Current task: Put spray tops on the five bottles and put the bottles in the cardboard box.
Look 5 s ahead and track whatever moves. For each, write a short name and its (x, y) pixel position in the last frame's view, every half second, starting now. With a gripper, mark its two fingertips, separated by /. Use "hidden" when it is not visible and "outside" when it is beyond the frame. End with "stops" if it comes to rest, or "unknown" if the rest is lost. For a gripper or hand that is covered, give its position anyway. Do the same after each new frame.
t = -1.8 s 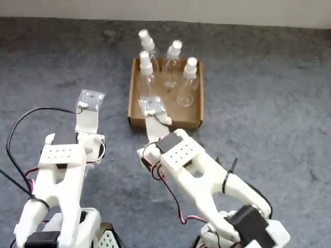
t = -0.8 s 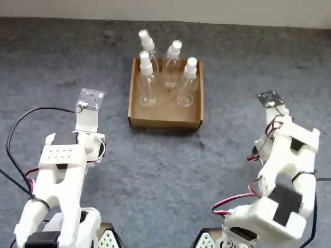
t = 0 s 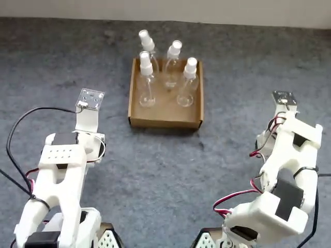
clear plastic bottle: hidden hidden hidden hidden hidden hidden (141, 166) (159, 189) (177, 212) (186, 223) (190, 220)
white spray top with tube: hidden hidden hidden (79, 152) (80, 139) (81, 127) (83, 115) (88, 122) (93, 129) (95, 132) (95, 132)
left gripper: (76, 168)/(85, 169) (76, 168)/(85, 169) (76, 168)/(85, 169) (71, 143)/(82, 143) (67, 130)/(80, 128) (62, 116)/(77, 113) (58, 102)/(75, 98) (69, 107)/(85, 105) (81, 112)/(96, 111) (86, 115)/(101, 114) (86, 115)/(101, 114)
right gripper: (260, 160)/(278, 168) (258, 163)/(277, 171) (251, 167)/(272, 174) (231, 147)/(253, 148) (194, 156)/(215, 149) (156, 164)/(176, 150) (118, 172)/(138, 151) (139, 183)/(158, 166) (160, 193)/(179, 181) (175, 203)/(194, 193) (188, 198)/(209, 191)

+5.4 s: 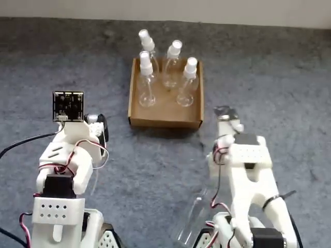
clear plastic bottle: (194, 218) (194, 218) (196, 220) (198, 216) (200, 213) (201, 213) hidden hidden hidden (272, 157) hidden
right gripper: (215, 180)/(238, 178) (197, 208)/(208, 193) (190, 214)/(199, 196) (206, 189)/(222, 177) (200, 193)/(215, 179) (192, 219)/(199, 200) (191, 218)/(201, 201) (230, 169)/(249, 168) (268, 141)/(285, 150) (277, 138)/(291, 149) (269, 137)/(285, 128)

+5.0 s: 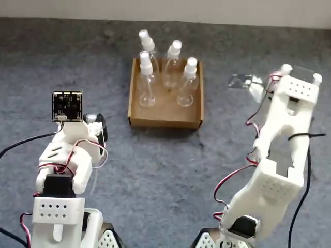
clear plastic bottle: hidden (272, 149) (272, 144) hidden hidden hidden hidden hidden hidden hidden (139, 162)
white spray top with tube: (94, 132) (93, 132) (90, 132) (88, 132) (88, 132) (88, 132) (88, 132) (88, 132) (78, 122) (66, 110) (61, 103)
left gripper: (84, 114)/(99, 114) (84, 114)/(99, 114) (80, 115)/(95, 113) (78, 115)/(93, 113) (78, 115)/(93, 113) (78, 115)/(93, 113) (78, 114)/(93, 113) (78, 114)/(93, 113) (62, 104)/(77, 101) (41, 92)/(57, 86) (34, 85)/(49, 79)
right gripper: (269, 137)/(285, 128) (276, 153)/(282, 138) (263, 152)/(278, 138) (258, 149)/(277, 139) (257, 146)/(277, 140) (255, 146)/(276, 142) (254, 148)/(274, 143) (252, 151)/(272, 144) (205, 156)/(226, 144) (147, 161)/(169, 145) (110, 167)/(132, 147)

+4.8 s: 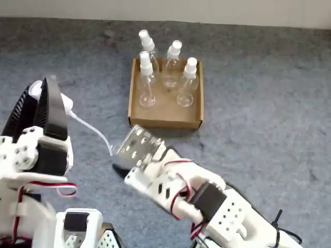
clear plastic bottle: (141, 161) (136, 164) (143, 161) (147, 157) (152, 153) (155, 149) (153, 148) (152, 146) (157, 138) (161, 131) (162, 124)
white spray top with tube: (58, 103) (66, 103) (58, 105) (84, 113) (111, 120) (132, 125) (134, 125) (137, 122) (145, 112) (153, 102) (156, 94)
left gripper: (29, 85)/(46, 77) (40, 86)/(55, 81) (29, 88)/(45, 84) (63, 96)/(78, 95) (96, 105)/(111, 105) (123, 111)/(137, 113) (125, 110)/(139, 113) (125, 110)/(141, 114) (119, 113)/(140, 118) (113, 117)/(139, 122) (110, 120)/(140, 128)
right gripper: (112, 165)/(134, 145) (107, 171)/(129, 149) (115, 166)/(136, 146) (121, 161)/(142, 141) (128, 156)/(148, 137) (133, 153)/(152, 133) (134, 154)/(150, 132) (135, 152)/(150, 128) (140, 139)/(158, 119) (144, 126)/(166, 110) (145, 116)/(170, 103)

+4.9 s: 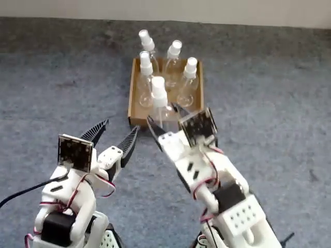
clear plastic bottle: (165, 125) (153, 122) (140, 120) (151, 117) (159, 95) (163, 97) (164, 100) stops
white spray top with tube: (159, 95) (145, 91) (130, 87) (149, 81) (161, 64) (166, 73) (166, 77) (165, 78) (165, 80) stops
left gripper: (109, 119)/(139, 126) (117, 120)/(146, 137) (125, 121)/(154, 149) (122, 119)/(152, 139) (106, 114)/(123, 121) (97, 110)/(105, 112) stops
right gripper: (148, 116)/(172, 103) (134, 115)/(159, 102) (121, 114)/(146, 100) (136, 107)/(163, 96) (146, 86)/(170, 79) (151, 90)/(174, 85) (151, 91)/(174, 87) (151, 92)/(174, 88) (151, 94)/(174, 90) (151, 96)/(174, 91) (153, 96)/(176, 91)

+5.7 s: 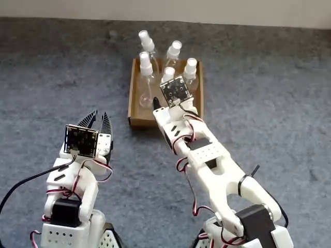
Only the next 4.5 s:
white spray top with tube: (168, 81) (172, 81) (170, 86) stops
left gripper: (97, 110)/(105, 112) (97, 110)/(105, 112) (97, 110)/(105, 112) (97, 110)/(105, 112) (97, 110)/(105, 112) (92, 124)/(98, 125) (86, 138)/(91, 138) (83, 161)/(88, 160) (83, 178)/(88, 177) (83, 179)/(88, 178)
right gripper: (156, 97)/(178, 92) (156, 97)/(181, 92) (155, 97)/(181, 93) (156, 103)/(181, 98) (156, 101)/(183, 95) (173, 128)/(191, 123) (190, 155)/(199, 152) (198, 173)/(203, 170) (199, 180)/(203, 177) (199, 180)/(203, 177)

